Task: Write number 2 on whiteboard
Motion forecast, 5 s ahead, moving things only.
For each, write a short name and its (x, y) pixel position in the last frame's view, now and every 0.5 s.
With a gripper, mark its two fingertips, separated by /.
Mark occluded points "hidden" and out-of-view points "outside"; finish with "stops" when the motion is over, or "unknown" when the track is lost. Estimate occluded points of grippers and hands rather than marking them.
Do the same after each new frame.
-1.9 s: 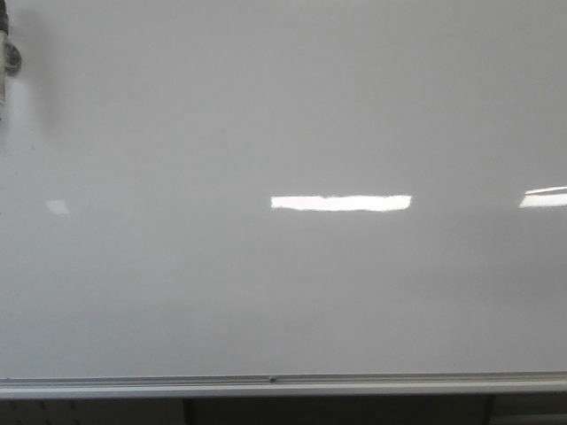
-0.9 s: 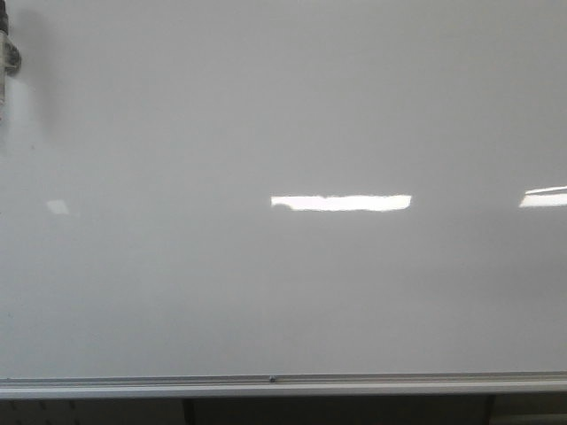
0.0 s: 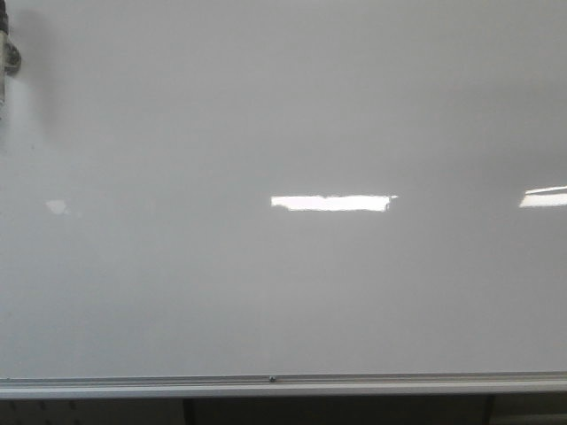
taped whiteboard marker: (4, 55) (4, 55) (4, 55) (4, 55) (4, 55) (3, 56) (0, 62) hidden (101, 68) (209, 87) (238, 80)
left gripper: outside outside outside outside outside (29, 39)/(22, 89) (30, 46)/(4, 97) outside (74, 125)/(64, 97) (168, 167)/(155, 127) (198, 163)/(181, 123)

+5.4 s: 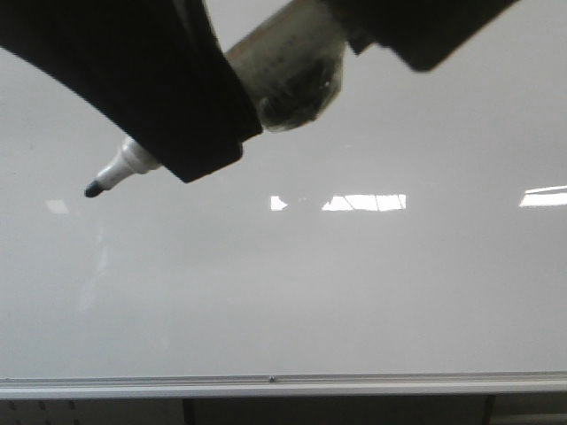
taped whiteboard marker: (261, 74) (259, 78) (385, 83) (464, 69) (472, 26) (461, 3) (431, 29) (426, 79) (432, 122) (448, 151) (472, 148)
left gripper: (221, 159)/(202, 120) (220, 165)/(200, 124) (86, 69)/(75, 68) (7, 12)/(0, 35) outside outside outside outside outside outside outside
right gripper: (399, 49)/(372, 9) (349, 49)/(342, 13) (446, 58)/(430, 28) (503, 50)/(487, 29) (500, 19)/(498, 11) (476, 6)/(485, 8) (426, 39)/(439, 39) (403, 93)/(422, 86) (413, 137)/(435, 134) (432, 167)/(456, 168) (453, 170)/(477, 174)

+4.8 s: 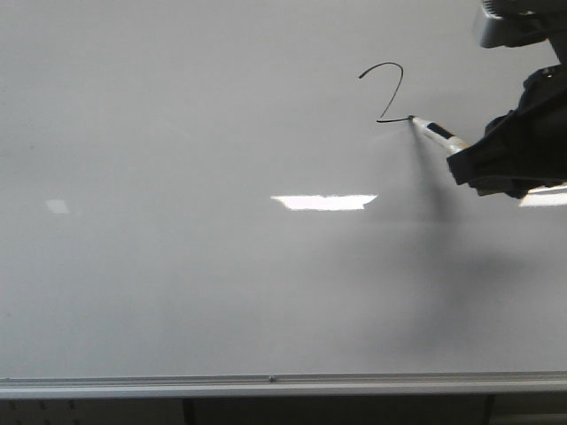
taped whiteboard marker: (468, 155) (479, 136) (490, 118) (501, 99) (508, 109) (493, 121) (361, 127) (98, 74) hidden hidden (2, 62)
left gripper: outside outside outside (445, 154)/(403, 128) (473, 154)/(428, 136) (469, 156)/(424, 143) (325, 149)/(293, 139) (88, 89)/(65, 84) outside outside (11, 96)/(0, 87)
right gripper: (453, 170)/(477, 174) outside outside outside outside outside (558, 90)/(565, 133) outside outside outside outside

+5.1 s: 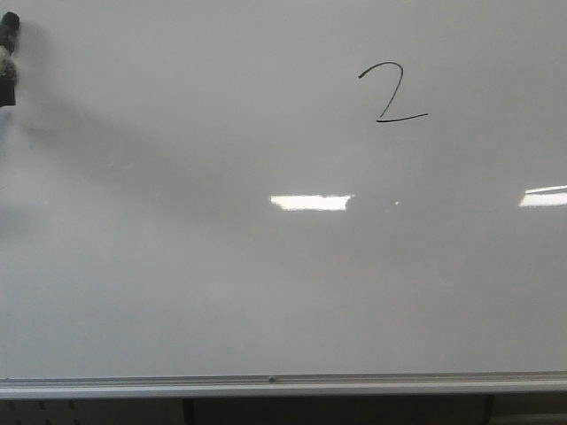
taped whiteboard marker: (2, 62) (4, 89) stops
left gripper: (11, 96)/(0, 87) (12, 99)/(0, 99) outside outside outside outside outside outside outside outside outside

